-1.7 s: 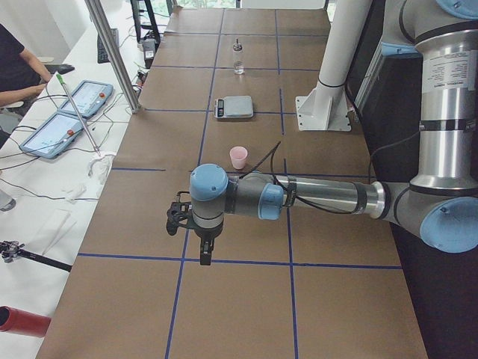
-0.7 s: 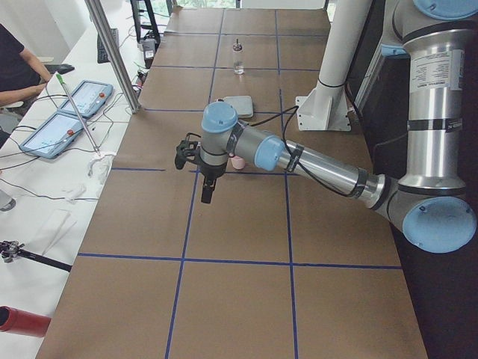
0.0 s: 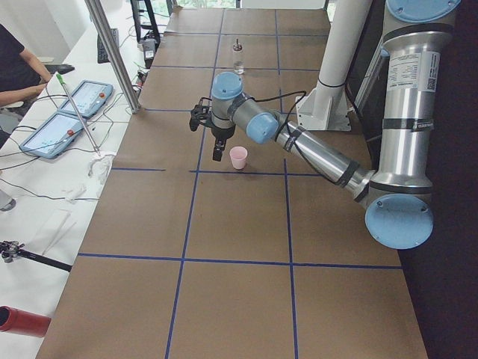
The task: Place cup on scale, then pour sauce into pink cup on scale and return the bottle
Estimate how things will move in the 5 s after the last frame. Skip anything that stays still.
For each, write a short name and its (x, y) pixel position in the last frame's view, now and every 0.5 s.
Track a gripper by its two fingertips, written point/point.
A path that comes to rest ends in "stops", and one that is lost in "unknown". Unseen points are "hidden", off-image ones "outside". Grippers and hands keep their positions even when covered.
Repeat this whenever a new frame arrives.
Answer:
pink cup: (238, 158) (238, 158) (238, 158) (238, 158) (238, 158) (238, 158) (239, 151) (240, 137) (238, 114) (237, 95) (236, 96)
robot's left gripper: (218, 160)/(224, 140) (225, 164)/(226, 145) (236, 167)/(233, 150) (238, 167)/(235, 151) (241, 170)/(238, 154) (241, 169)/(239, 159) (241, 161)/(241, 161) (243, 139)/(243, 139) (238, 111)/(238, 110) (242, 97)/(242, 97) (241, 97)/(241, 97)

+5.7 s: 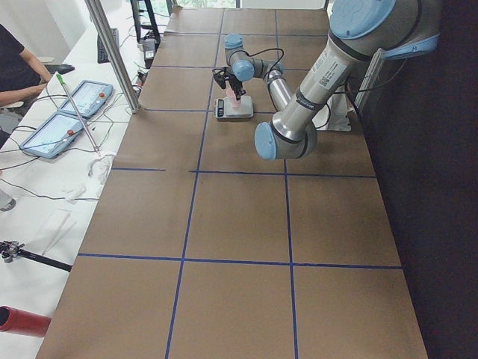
robot's left gripper: (239, 100)/(238, 100) (240, 103)/(238, 100) (244, 102)/(237, 92) (245, 98)/(238, 85) (239, 101)/(234, 88) (223, 115)/(221, 101) (206, 130)/(207, 115) (198, 141)/(201, 126) (200, 150)/(203, 135) (201, 164)/(207, 148) (201, 166)/(207, 150)
robot's right gripper: (237, 1)/outside (237, 1)/outside (236, 0)/outside outside (235, 8)/(235, 3) (242, 16)/(242, 11) (251, 26)/(252, 20) (256, 43)/(257, 36) (252, 53)/(252, 45) (248, 58)/(248, 50) (245, 61)/(245, 52)

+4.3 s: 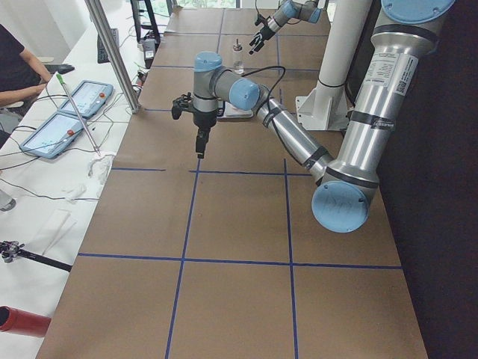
robot's right gripper: (250, 55)/(251, 47) (246, 60)/(246, 52) (244, 62)/(245, 53) (243, 65)/(244, 56) (243, 65)/(243, 56) (243, 65)/(243, 55) (241, 65)/(241, 55) (240, 66)/(240, 56) (238, 66)/(239, 56) (237, 66)/(238, 57) (234, 66)/(235, 59)

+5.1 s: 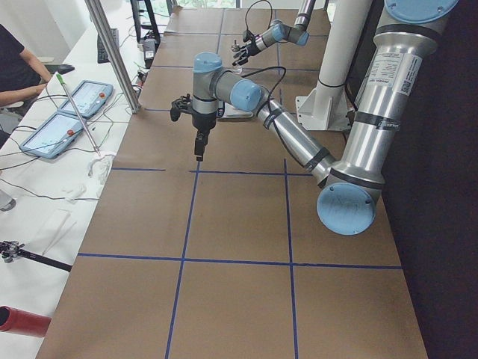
clear glass sauce bottle: (236, 59) (233, 51) (231, 47) (228, 45) (226, 42) (223, 40) (223, 40) (224, 43) (226, 50) (226, 54) (226, 59)
robot's left gripper: (200, 161)/(205, 145) (200, 160)/(204, 145) (201, 166)/(207, 150) (197, 189)/(208, 172) (184, 235)/(199, 213) (179, 263)/(194, 238) (192, 268)/(202, 243) (200, 267)/(209, 242) stops
robot's right gripper: (234, 65)/(234, 59) (231, 59)/(230, 52) (227, 55)/(226, 47) (224, 52)/(222, 43) (221, 49)/(219, 38) (220, 48)/(218, 36) (220, 48)/(218, 36) (223, 50)/(220, 37) (225, 59)/(223, 46) (224, 63)/(222, 51) (221, 67)/(220, 56)

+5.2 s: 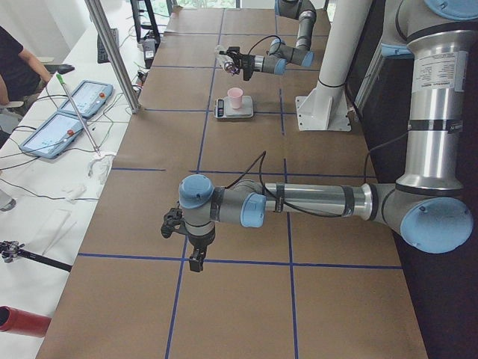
robot's right gripper: (221, 66)/(220, 55) (220, 62)/(219, 53) (220, 61)/(219, 52) (220, 59)/(218, 52) (219, 56)/(218, 50) (219, 56)/(218, 50) (219, 58)/(218, 51) (220, 60)/(218, 51) (220, 63)/(218, 53) stops

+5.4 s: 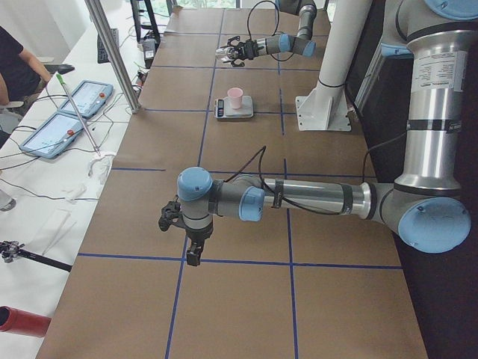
robot's right gripper: (223, 63)/(221, 51) (226, 60)/(224, 47) (228, 59)/(226, 49) (224, 58)/(224, 50) (223, 56)/(225, 51) (225, 57)/(228, 52) stops

